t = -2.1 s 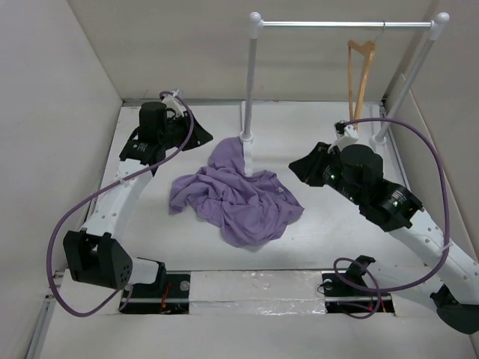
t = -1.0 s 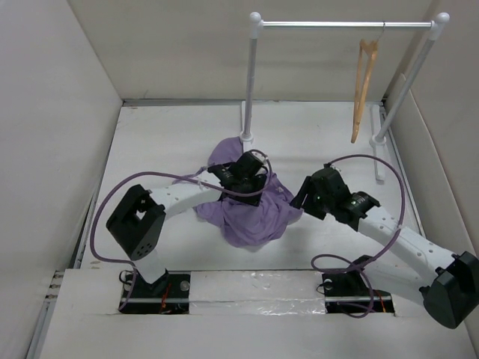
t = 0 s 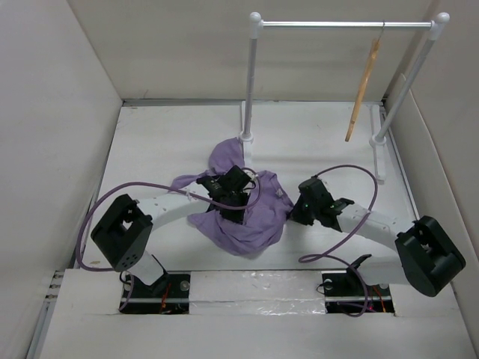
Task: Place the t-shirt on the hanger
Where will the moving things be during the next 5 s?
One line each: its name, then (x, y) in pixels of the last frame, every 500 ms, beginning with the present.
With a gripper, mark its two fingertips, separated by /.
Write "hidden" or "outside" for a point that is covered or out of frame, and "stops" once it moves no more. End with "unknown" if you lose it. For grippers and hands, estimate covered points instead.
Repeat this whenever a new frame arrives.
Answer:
robot's left gripper: (240, 222)/(242, 223) (258, 173)/(266, 176) (264, 181)/(267, 182) (268, 184)/(273, 187) (267, 182)/(272, 184) (267, 181)/(270, 182) (269, 181)/(271, 182) (267, 179)/(269, 180) (266, 177)/(268, 178) (262, 184)/(265, 185) (263, 186)/(265, 187)
robot's right gripper: (288, 217)/(288, 217) (288, 230)/(296, 233) (290, 215)/(290, 215) (287, 214)/(287, 214) (285, 213)/(285, 213) (286, 214)/(286, 214) (287, 208)/(287, 208) (281, 197)/(285, 199) (270, 188)/(276, 191) (271, 180)/(280, 185) (262, 178)/(270, 185)

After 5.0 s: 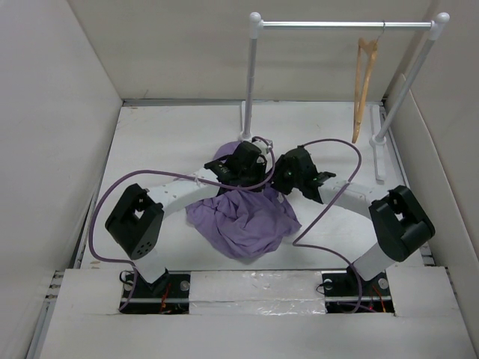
robot's right gripper: (262, 178)/(270, 185) (266, 179)/(266, 179) (266, 178)/(266, 178) (268, 176)/(268, 176) (267, 175)/(267, 175) (264, 173)/(264, 173) (267, 170)/(267, 170) (274, 163)/(274, 163) (284, 146)/(286, 147) (373, 51)/(392, 63) (368, 78)/(387, 88)

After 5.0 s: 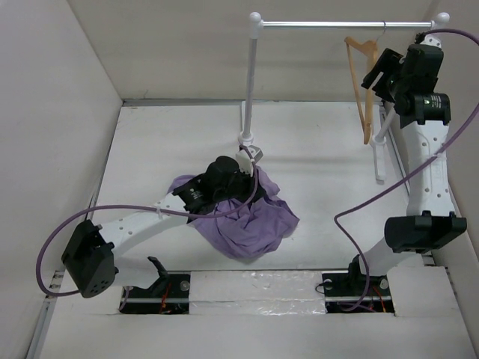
purple t-shirt: (238, 210) (238, 210) (238, 210) (239, 209) (239, 207) (235, 202) (233, 200) (233, 200) (233, 200) (232, 200) (230, 195)
wooden hanger: (363, 83) (365, 83) (364, 79) (367, 75) (351, 94) (328, 149) (327, 184) (329, 190) (324, 188) (315, 176) (290, 173)
robot's left gripper: (264, 191)/(266, 192) (263, 191)/(265, 192) (262, 190)/(264, 191) (262, 184)/(264, 185) (262, 169)/(265, 170) (254, 151)/(256, 152) (254, 145)/(257, 145) (254, 145)/(256, 145) (256, 146)/(259, 147) (253, 149)/(256, 150) (261, 136)/(264, 137)
robot's right gripper: (368, 78)/(387, 88) (361, 89)/(376, 93) (363, 87)/(365, 88) (366, 79)/(368, 80) (354, 96)/(356, 96) (332, 161)/(333, 161) (331, 194)/(332, 194) (335, 197)/(337, 197) (327, 197)/(328, 197) (325, 184)/(326, 184) (296, 184)/(298, 184)

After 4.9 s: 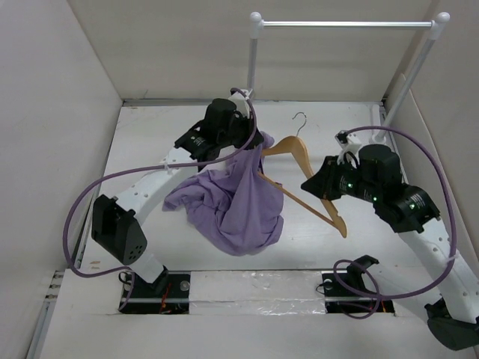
purple t-shirt: (231, 197) (226, 186) (221, 176) (220, 164) (217, 148) (222, 142) (242, 138) (234, 142) (227, 152) (226, 148) (220, 141)
wooden hanger: (296, 175) (269, 163) (268, 158) (262, 141) (236, 119) (242, 116) (261, 115) (253, 122) (241, 130) (241, 125) (237, 117)
robot's left gripper: (261, 138)/(264, 139) (243, 129)/(245, 129) (229, 109)/(232, 109) (245, 114)/(248, 114) (244, 118)/(248, 119) (201, 93)/(219, 88) (228, 84)/(247, 77) (242, 90)/(258, 82) (240, 91)/(252, 76) (245, 89)/(252, 77) (242, 87)/(244, 82)
robot's right gripper: (301, 185)/(303, 185) (276, 169)/(278, 169) (285, 167)/(287, 167) (264, 153)/(266, 153) (239, 129)/(241, 129) (252, 134)/(254, 134) (267, 134)/(269, 134) (258, 141)/(259, 141) (246, 151)/(248, 150) (247, 148)/(249, 148) (241, 155)/(244, 154)

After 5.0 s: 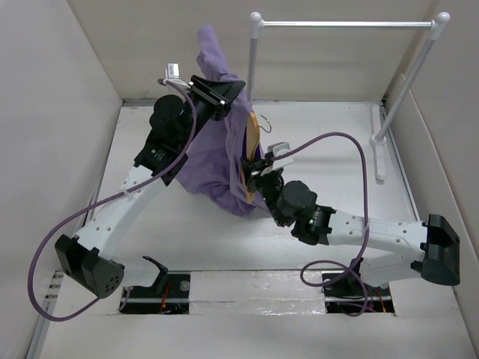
purple t-shirt: (220, 141) (225, 147) (225, 147) (225, 147) (223, 146) (223, 141) (222, 142) (222, 147) (221, 148) (216, 144) (220, 157)
wooden hanger: (237, 117) (239, 129) (239, 129) (239, 129) (235, 125) (237, 107) (232, 106) (229, 113) (228, 114) (221, 113) (219, 132)
robot's left gripper: (242, 88)/(244, 83) (245, 102)/(247, 98) (245, 102)/(247, 97) (246, 103)/(248, 98) (240, 98)/(242, 93) (243, 76)/(243, 70) (232, 72)/(233, 67) (223, 75)/(224, 70) (220, 75)/(221, 69) (206, 71)/(207, 65) (208, 106)/(210, 101)
robot's right gripper: (241, 156)/(243, 155) (252, 156)/(269, 151) (264, 188)/(275, 184) (257, 189)/(268, 184) (254, 189)/(254, 189) (259, 204)/(259, 204) (264, 208)/(264, 208) (259, 221)/(259, 221) (266, 211)/(266, 211) (258, 204)/(258, 204) (253, 195)/(253, 195)

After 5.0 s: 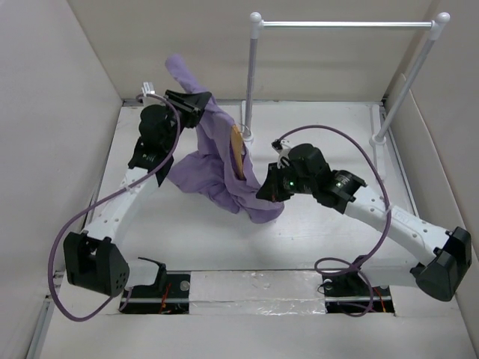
purple t-shirt: (219, 156) (222, 169) (222, 173) (222, 175) (224, 171) (224, 176) (224, 181) (224, 180) (225, 180) (228, 182) (251, 171)
wooden hanger: (219, 129) (223, 156) (224, 163) (222, 164) (229, 158) (233, 163) (237, 169) (236, 168) (235, 169) (243, 161) (270, 114)
robot's left gripper: (207, 97)/(209, 92) (212, 127)/(213, 123) (215, 136)/(216, 131) (212, 140)/(213, 135) (212, 140)/(213, 136) (194, 124)/(203, 109) (191, 122)/(202, 107) (197, 108)/(198, 106) (186, 97)/(187, 95) (175, 97)/(177, 95) (184, 88)/(186, 87)
robot's right gripper: (256, 197)/(256, 197) (238, 209)/(242, 208) (248, 197)/(249, 196) (241, 194)/(246, 192) (242, 187)/(242, 187) (248, 189)/(249, 188) (248, 195)/(250, 194) (247, 196)/(249, 196) (250, 202)/(251, 201) (261, 190)/(263, 189) (291, 133)/(294, 132)

